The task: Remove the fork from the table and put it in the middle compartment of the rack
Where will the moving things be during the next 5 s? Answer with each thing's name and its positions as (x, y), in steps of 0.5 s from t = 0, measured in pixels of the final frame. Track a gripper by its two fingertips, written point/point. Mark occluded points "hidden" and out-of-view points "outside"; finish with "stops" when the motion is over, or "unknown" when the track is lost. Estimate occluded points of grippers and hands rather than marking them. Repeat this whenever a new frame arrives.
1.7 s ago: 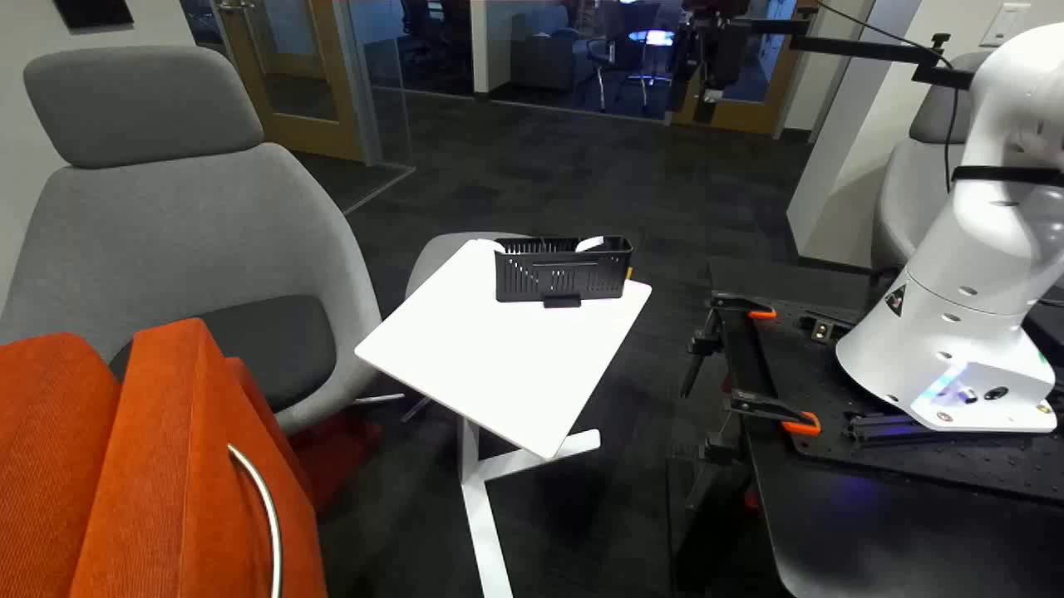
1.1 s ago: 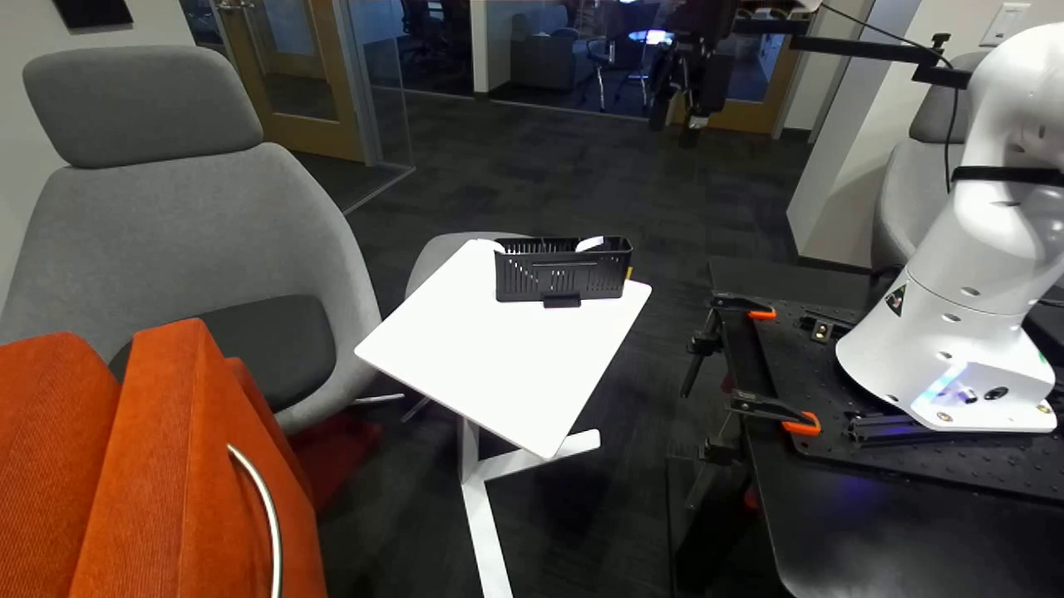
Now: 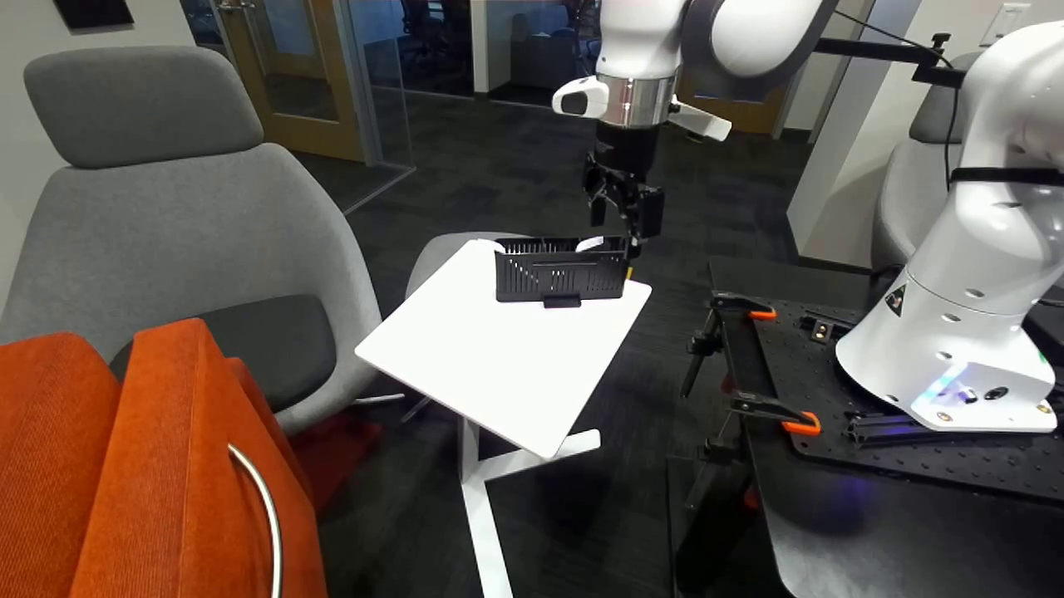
white plastic fork: (522, 360) (522, 360) (522, 360) (522, 360) (522, 360) (522, 360) (522, 360) (521, 359) (521, 357) (527, 341) (570, 272)
gripper: (595, 225)/(629, 254) (578, 254)/(613, 284) (551, 295)/(584, 324) (538, 321)/(568, 350) (529, 333)/(557, 364) (526, 335)/(553, 368) (523, 336)/(550, 369) (527, 346)/(547, 371) (532, 359)/(536, 365) (527, 333)/(530, 337) (571, 265)/(575, 269)

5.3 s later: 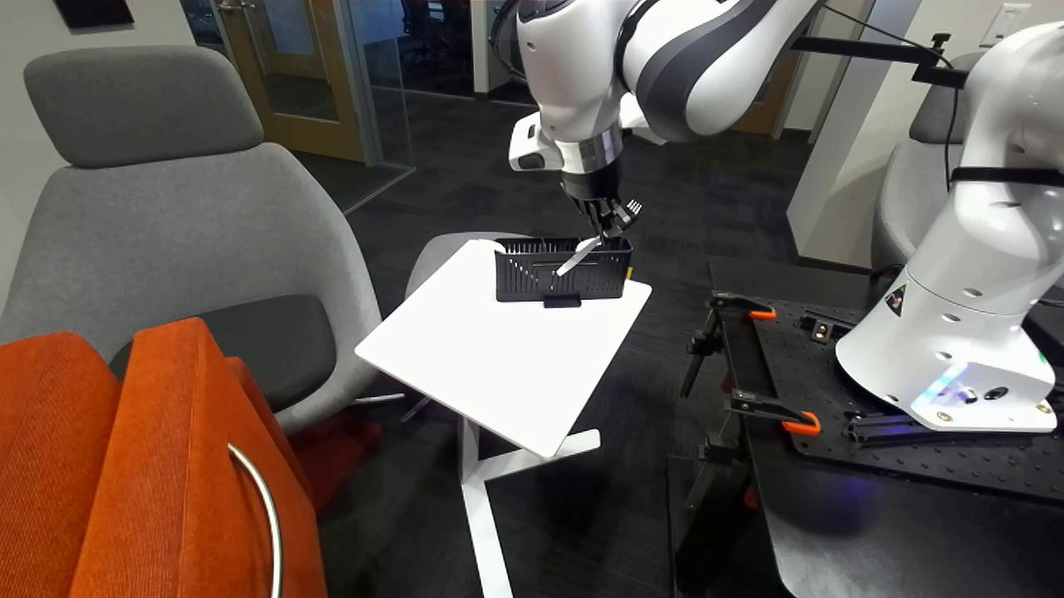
white plastic fork: (598, 238) (609, 208) (593, 191) (575, 175) (562, 163) hidden hidden hidden hidden hidden hidden
gripper: (599, 237)/(603, 240) (610, 205)/(615, 207) (612, 203)/(617, 205) (578, 173)/(583, 175) (558, 162)/(563, 162) (557, 178)/(562, 178) (559, 191)/(564, 191) (554, 199)/(560, 199) (551, 209)/(557, 208) (536, 217)/(568, 213) (524, 193)/(573, 191)

